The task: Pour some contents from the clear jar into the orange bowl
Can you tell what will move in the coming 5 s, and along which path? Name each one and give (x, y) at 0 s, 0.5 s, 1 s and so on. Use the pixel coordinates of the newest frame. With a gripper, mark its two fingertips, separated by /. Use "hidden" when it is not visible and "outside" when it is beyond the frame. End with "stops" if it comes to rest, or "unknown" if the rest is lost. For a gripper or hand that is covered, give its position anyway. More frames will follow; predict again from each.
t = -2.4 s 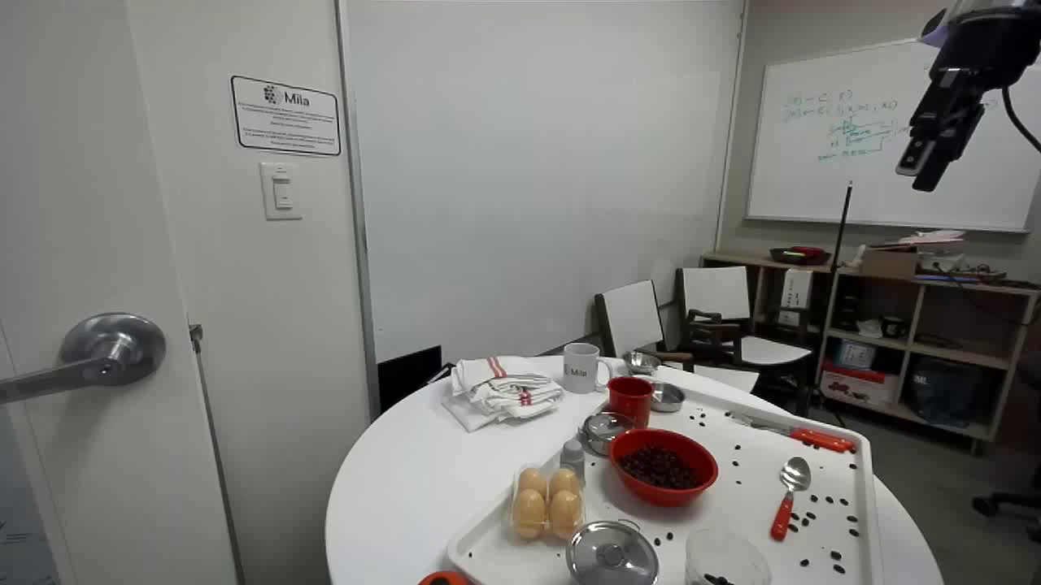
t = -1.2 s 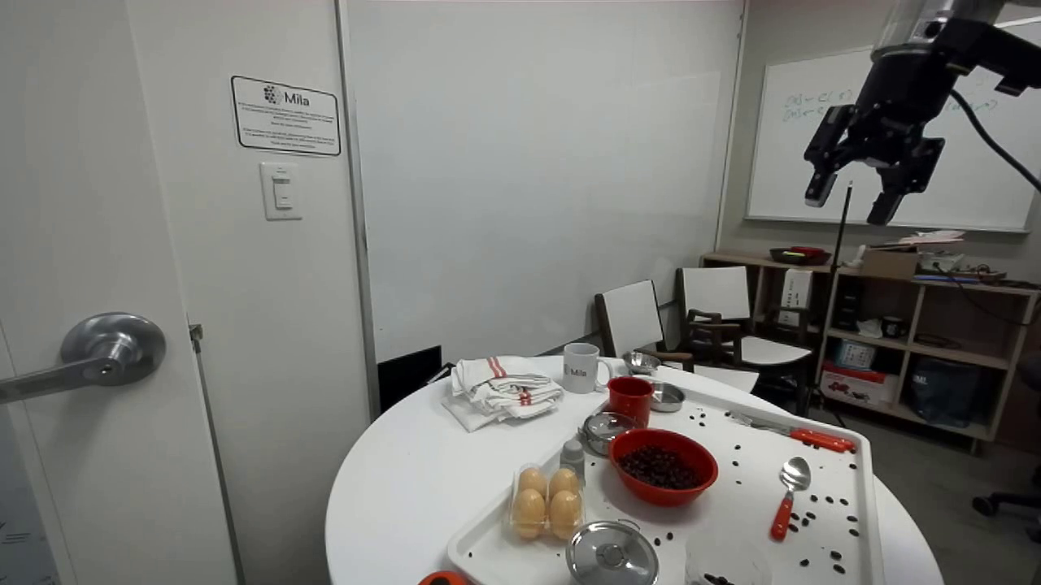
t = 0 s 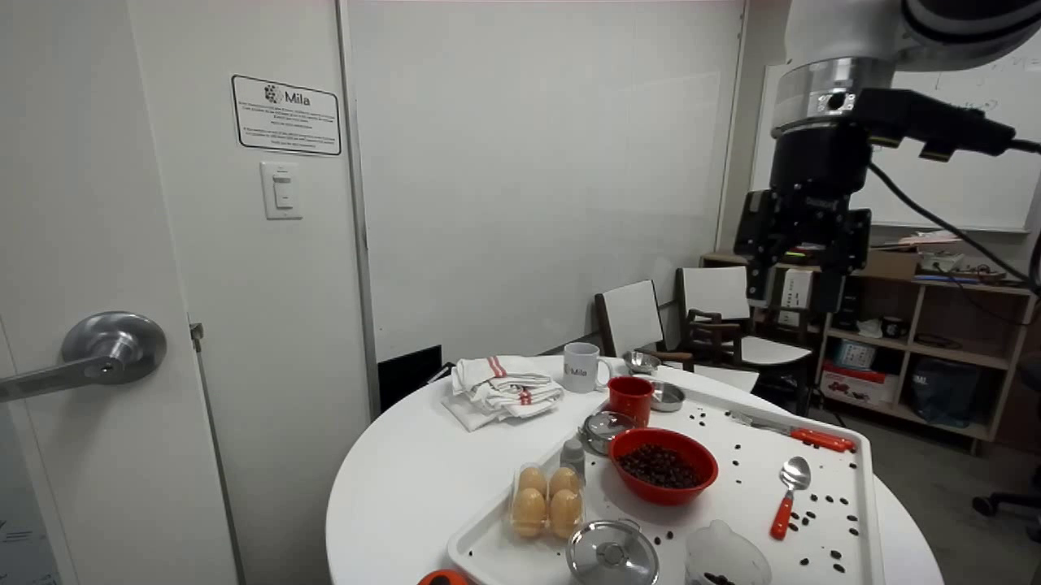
gripper: (820, 311)/(757, 307) (759, 373)/(683, 369) (767, 393)/(687, 390) (810, 457)/(713, 461) (815, 514)/(713, 515) (814, 552)/(712, 555) (780, 572)/(684, 573) outside outside outside outside

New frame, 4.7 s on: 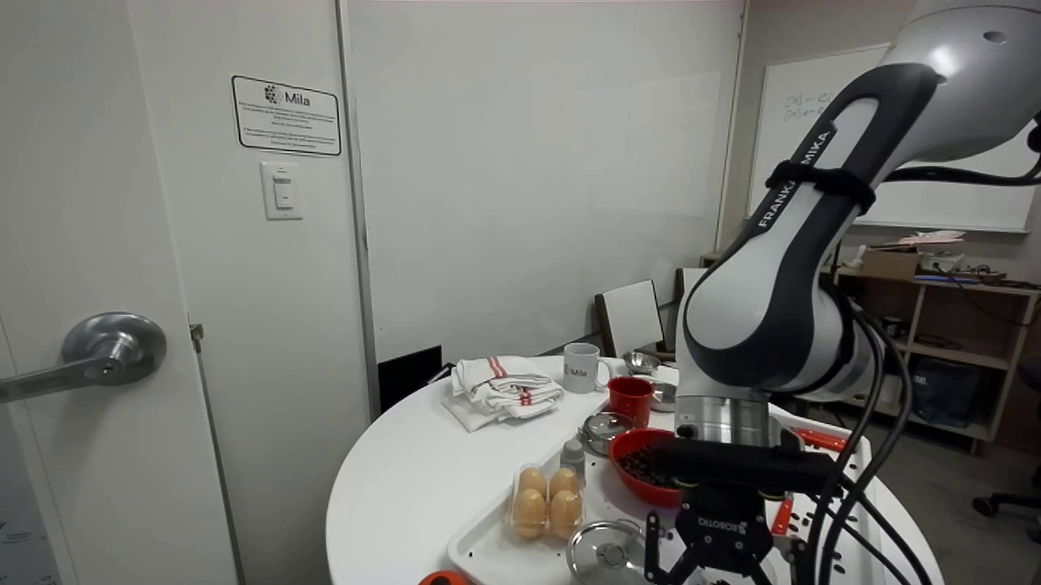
clear plastic measuring jar: (727, 570) (727, 570) (725, 570) (725, 477) (709, 390) (735, 306) (741, 282) (718, 347) (688, 338) (683, 344) (686, 358)
gripper: outside outside outside (729, 532)/(705, 524) (719, 428)/(697, 422) (783, 325)/(763, 324) (794, 294)/(775, 295) (774, 372)/(754, 374) (738, 361)/(718, 361) (731, 328)/(712, 325) (737, 352)/(717, 351)

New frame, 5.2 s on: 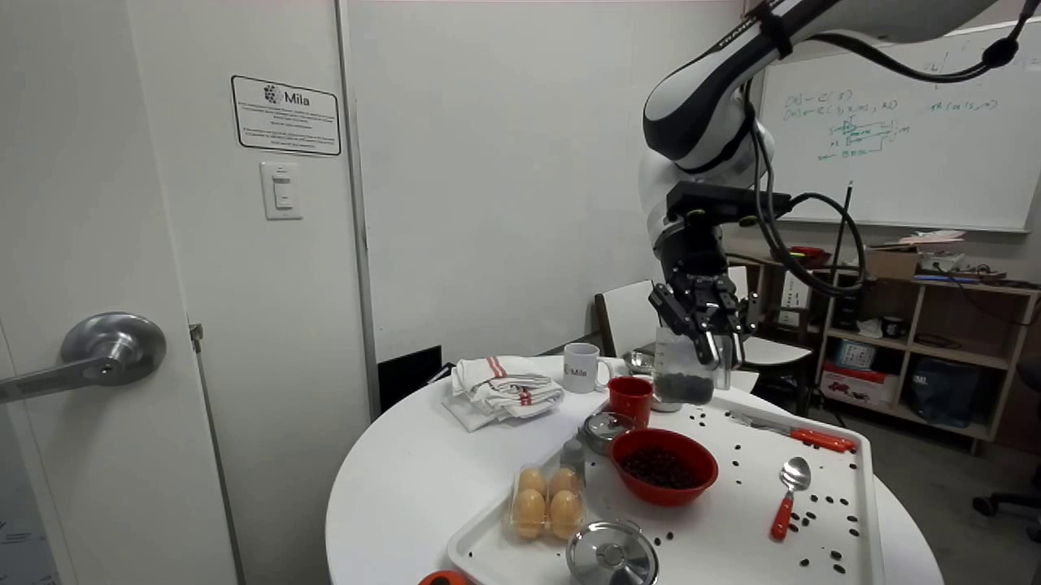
clear plastic measuring jar: (688, 364) (688, 381) (677, 372) (674, 372) (672, 373) (668, 370) (667, 374) (674, 389) (680, 394) (673, 383) (667, 372)
gripper: (738, 372)/(718, 371) (736, 384)/(716, 383) (723, 356)/(703, 352) (708, 361)/(688, 357) (709, 353)/(690, 349) (708, 343)/(688, 338) (702, 337)/(683, 331) (709, 365)/(689, 360) (707, 353)/(688, 350) (695, 331)/(676, 327) (695, 332)/(675, 327)

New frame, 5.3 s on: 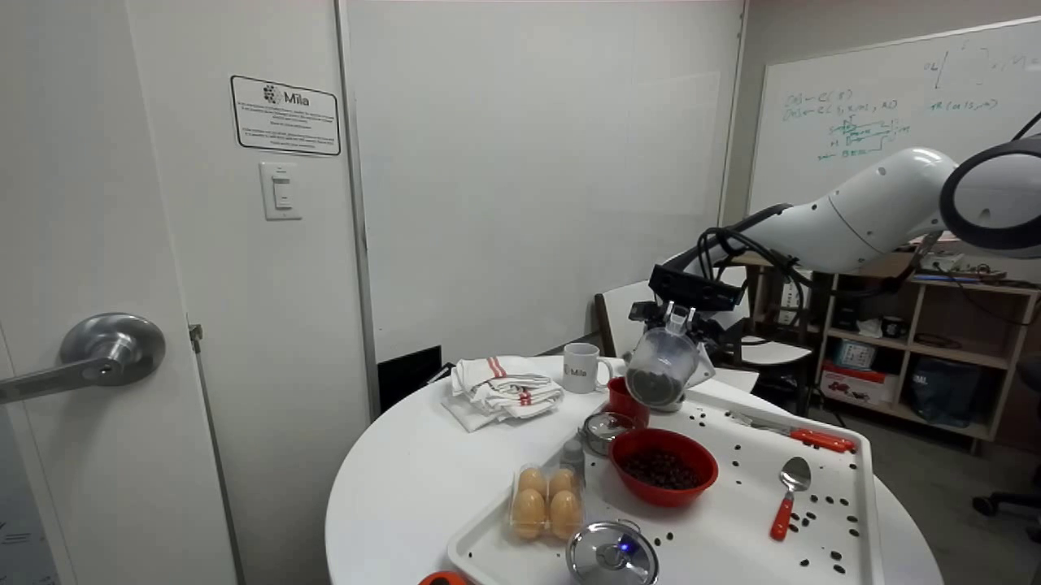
clear plastic measuring jar: (664, 366) (664, 369) (665, 370) (668, 365) (670, 359) (673, 353) (678, 348) (684, 345) (685, 352) (681, 381) (676, 390)
gripper: (695, 322)/(675, 317) (695, 324)/(676, 318) (696, 325)/(677, 320) (699, 313)/(680, 307) (707, 304)/(687, 297) (712, 302)/(693, 295) (718, 300)/(699, 293) (722, 298)/(703, 290) (726, 296)/(708, 289) (716, 343)/(696, 337) (719, 358)/(698, 352)

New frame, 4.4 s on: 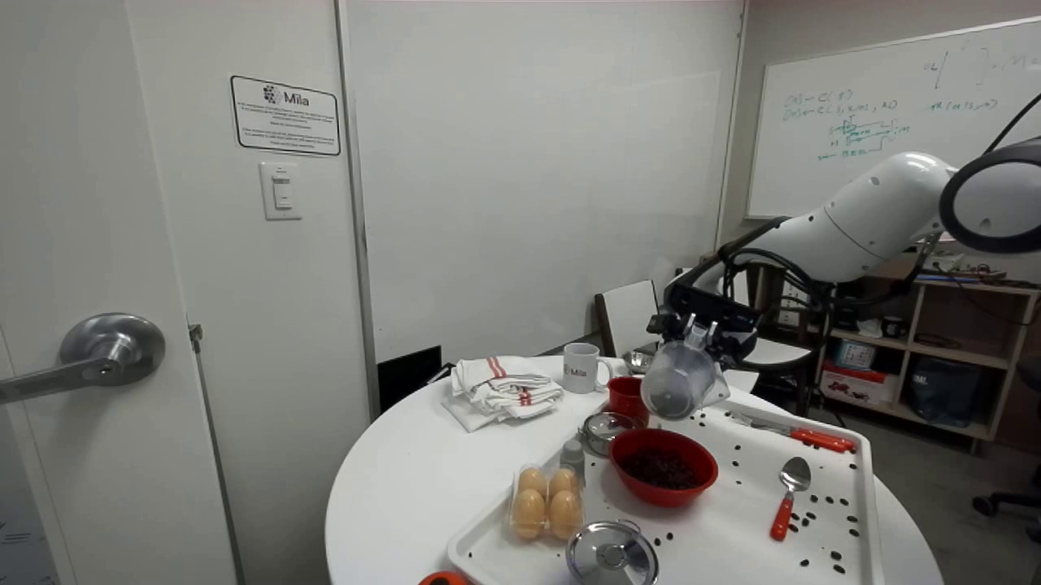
clear plastic measuring jar: (682, 379) (677, 388) (675, 370) (697, 352) (734, 342) (753, 351) (753, 382) (753, 413) (749, 447) (748, 482) (769, 514)
gripper: (717, 334)/(697, 327) (717, 359)/(697, 353) (731, 345)/(711, 339) (732, 333)/(714, 328) (767, 327)/(748, 323) (875, 383)/(852, 382) (861, 429)/(834, 427) (823, 449)/(798, 447) (771, 481)/(748, 479) (774, 516)/(749, 512) (797, 566)/(771, 561)

